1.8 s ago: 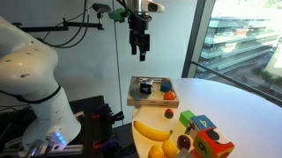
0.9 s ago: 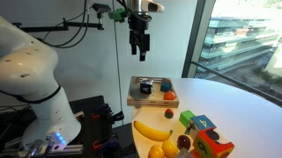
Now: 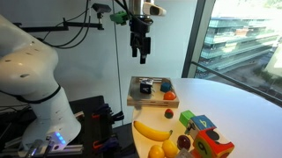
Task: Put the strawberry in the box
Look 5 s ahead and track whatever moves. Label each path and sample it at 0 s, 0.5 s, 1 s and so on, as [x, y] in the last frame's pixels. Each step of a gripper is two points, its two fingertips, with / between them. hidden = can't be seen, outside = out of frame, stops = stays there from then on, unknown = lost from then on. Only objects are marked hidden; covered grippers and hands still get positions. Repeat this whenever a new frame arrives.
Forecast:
gripper: [142, 64]/[134, 58] [148, 72]/[140, 65] [157, 83]/[147, 75] [164, 96]/[151, 88] [170, 102]/[155, 94] [170, 102]/[155, 94] [171, 103]/[157, 95] [176, 105]/[160, 98] [176, 110]/[161, 103] [179, 110]/[163, 104] [178, 112]/[163, 106]

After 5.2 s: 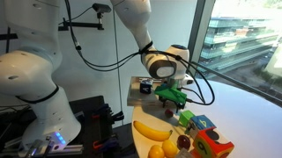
red strawberry: [169, 114] [169, 114] [169, 114] [169, 115] [169, 115] [169, 115] [170, 114] [171, 112] [172, 106] [170, 99] [166, 96]
gripper: [176, 112]/[164, 107] [173, 112]/[170, 111] [175, 112]/[172, 111] [180, 112]/[168, 107] [178, 115]/[163, 108] [176, 117]/[163, 110] [173, 117]/[165, 113] [174, 115]/[166, 111] [175, 111]/[168, 106] [175, 102]/[167, 99] [171, 93]/[163, 91]

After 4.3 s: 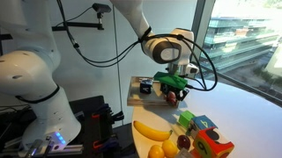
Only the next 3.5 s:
red strawberry: [172, 101] [168, 97] [163, 94] [160, 93] [159, 96] [159, 98] stops
gripper: [175, 105]/[168, 102] [173, 96]/[165, 93] [167, 91]/[160, 89] [163, 97]/[156, 94] [164, 101]/[152, 96] [167, 100]/[154, 95] [170, 100]/[158, 93] [165, 100]/[152, 92]

